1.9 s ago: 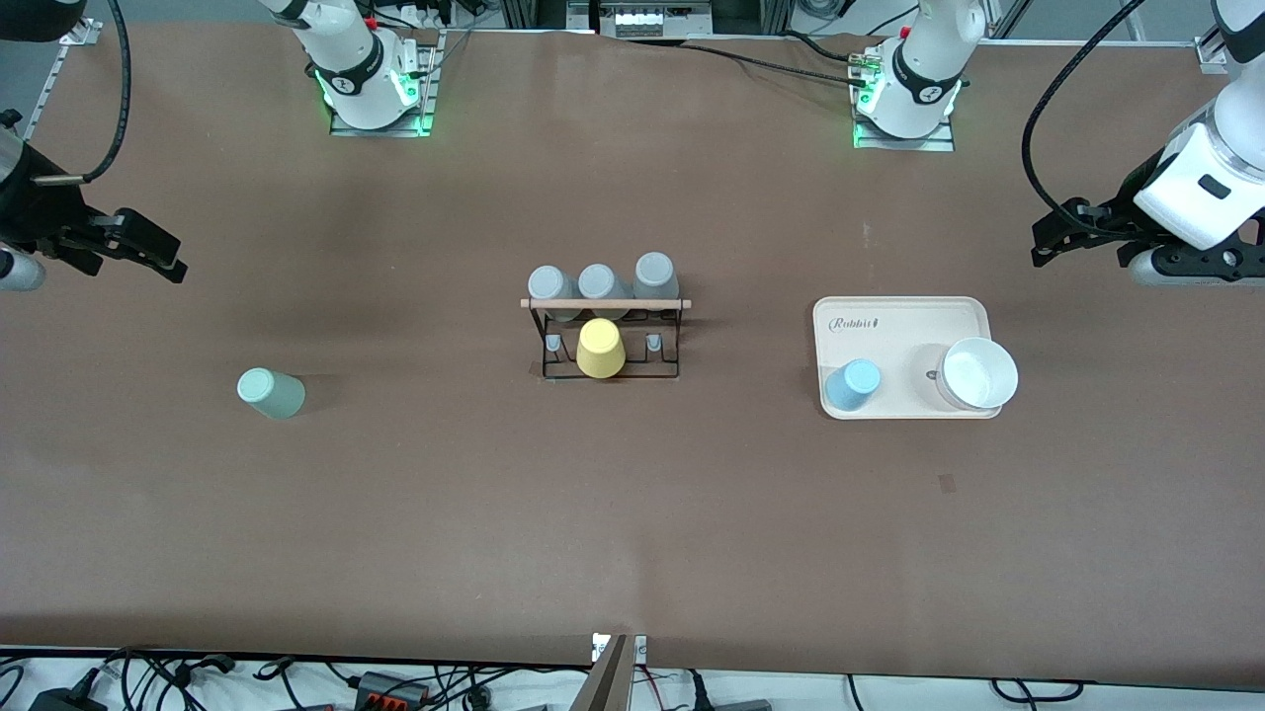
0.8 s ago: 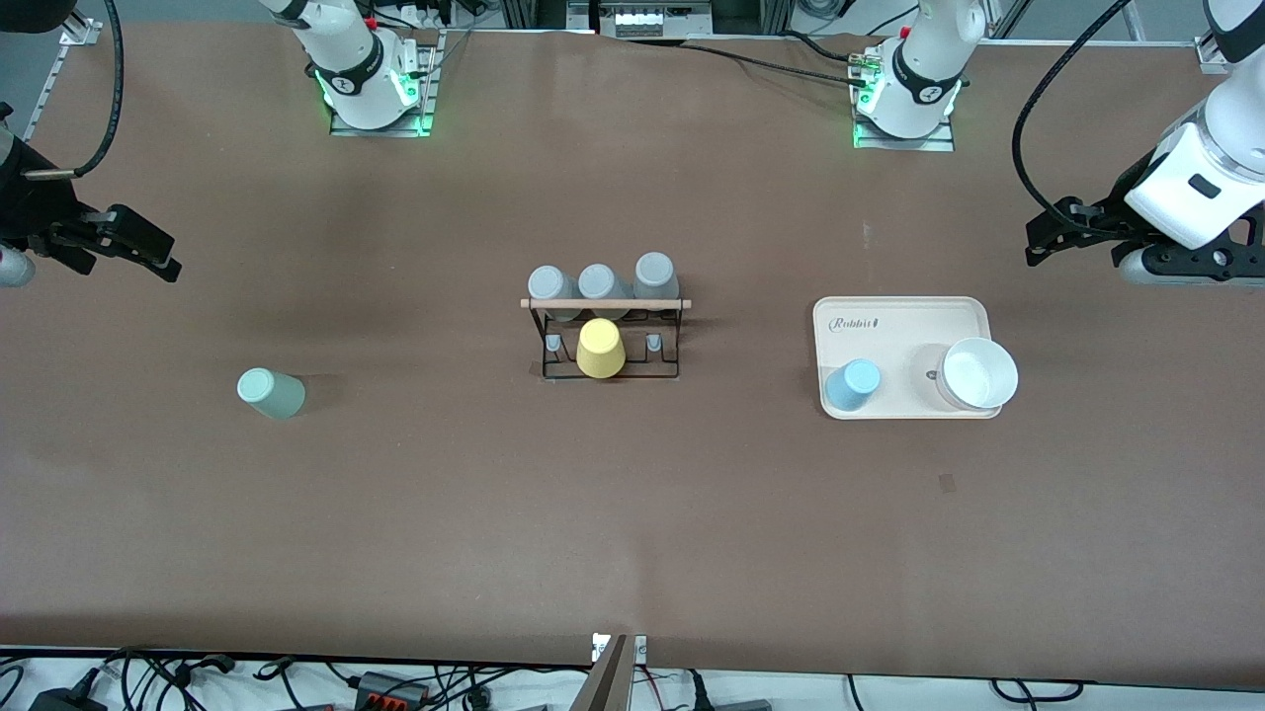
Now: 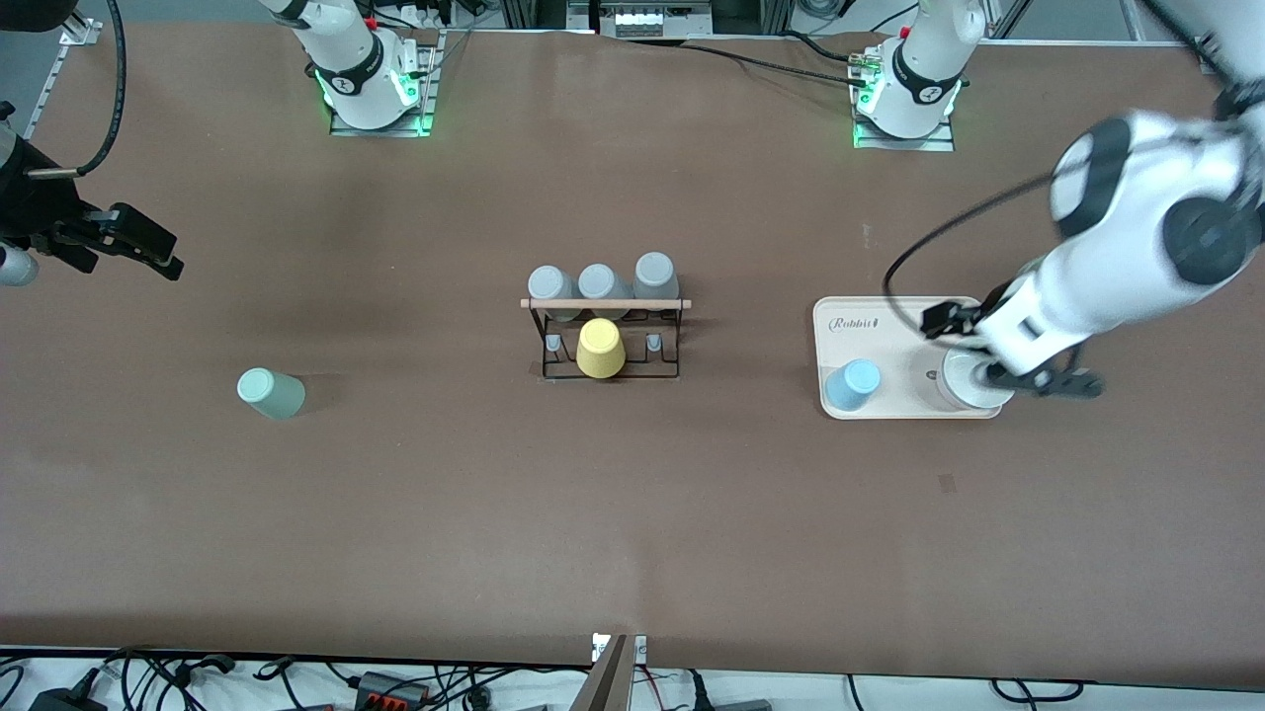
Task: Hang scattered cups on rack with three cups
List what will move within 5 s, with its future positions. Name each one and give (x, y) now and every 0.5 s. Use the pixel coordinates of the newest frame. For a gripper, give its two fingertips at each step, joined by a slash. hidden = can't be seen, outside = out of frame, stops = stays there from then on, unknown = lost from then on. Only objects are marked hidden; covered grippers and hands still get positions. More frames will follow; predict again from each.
pale green cup: (271, 393) (271, 393) (271, 393) (271, 393) (271, 393) (268, 393) (261, 394) (253, 395) (259, 389) (285, 384) (353, 373)
light blue cup: (852, 385) (852, 385) (852, 385) (852, 385) (852, 385) (846, 382) (781, 364) (693, 341) (662, 340) (649, 344) (654, 350)
robot's left gripper: (927, 334)/(992, 341) (886, 368)/(942, 374) (849, 368)/(903, 372) (843, 378)/(896, 381) (839, 383)/(876, 385) (840, 381)/(876, 383) (753, 364)/(790, 353) (688, 352)/(718, 328) (661, 352)/(690, 327) (644, 351)/(676, 331) (652, 363)/(696, 339)
robot's right gripper: (97, 266)/(175, 274) (160, 299)/(231, 306) (185, 351)/(251, 356) (205, 387)/(264, 387) (229, 387)/(284, 387) (237, 387)/(275, 387) (236, 391)/(274, 390) (219, 389)/(260, 388) (220, 382)/(263, 380) (243, 376)/(286, 375) (308, 366)/(352, 367)

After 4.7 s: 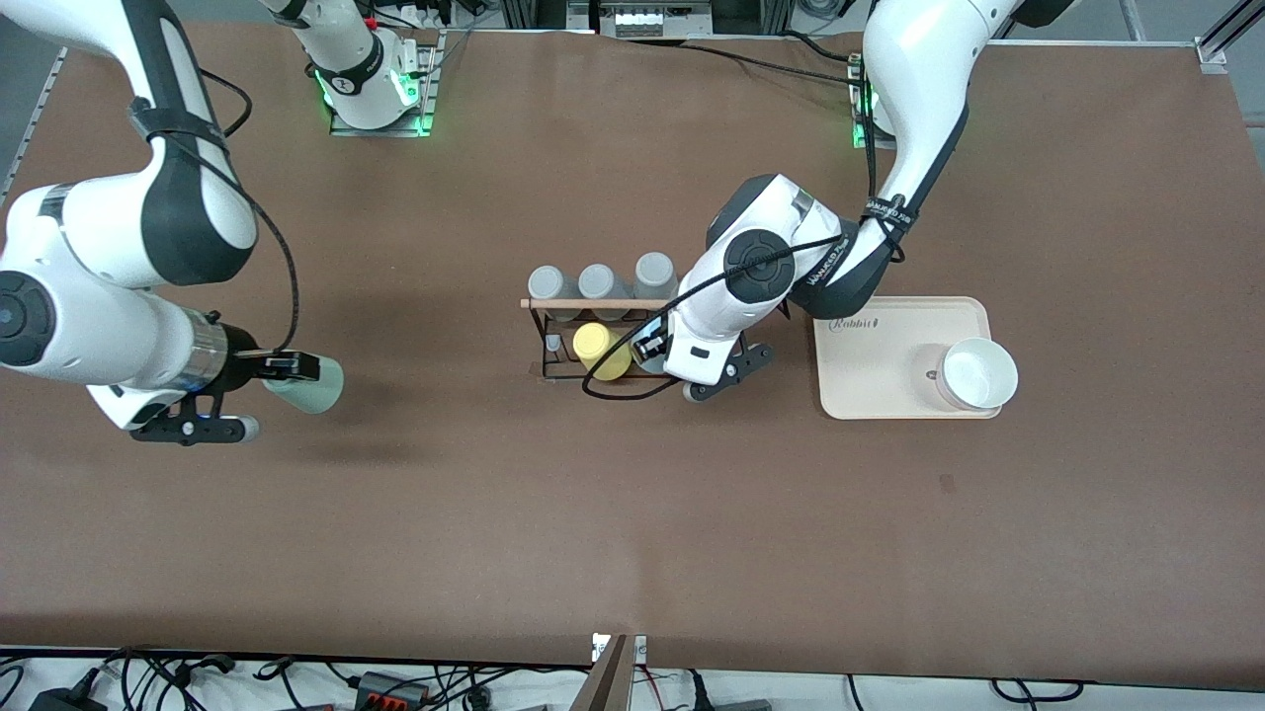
pale green cup: (304, 381) (398, 366) (492, 350) (549, 352) (557, 352) stops
robot's left gripper: (645, 352)/(678, 333) (705, 386)/(757, 357) (888, 350)/(958, 335) (940, 285)/(1018, 274) (973, 277)/(1052, 274) (997, 256)/(1072, 256) (1003, 255)/(1079, 259) (1011, 258)/(1088, 261) (1025, 261)/(1102, 262) stops
robot's right gripper: (267, 372)/(310, 374) (355, 354)/(399, 357) (459, 326)/(503, 333) (527, 327)/(569, 335) (528, 329)/(569, 338) (526, 331)/(568, 340) (522, 333)/(563, 342) (519, 333)/(560, 341) (524, 336)/(564, 345) (524, 340)/(569, 350) (496, 349)/(557, 363)

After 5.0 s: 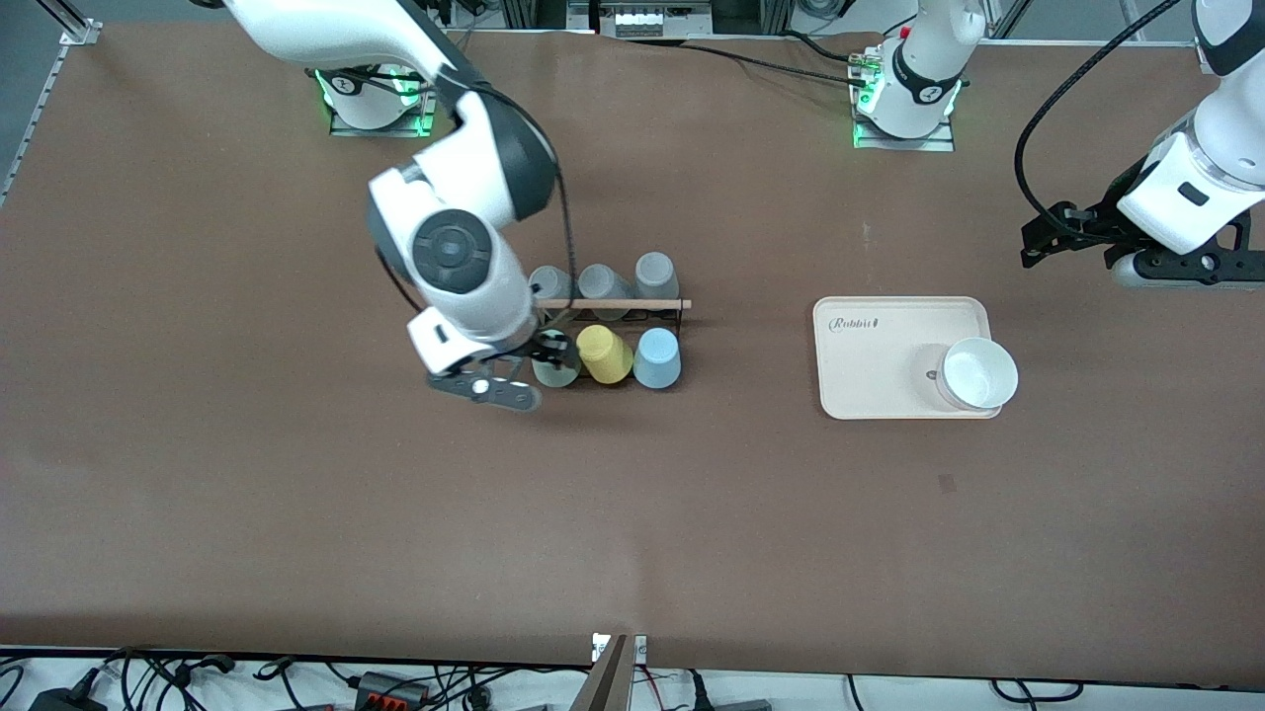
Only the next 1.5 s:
robot's right gripper: (494, 349)/(554, 364) (286, 352)/(355, 371) (128, 309)/(206, 320) (140, 267)/(218, 276)

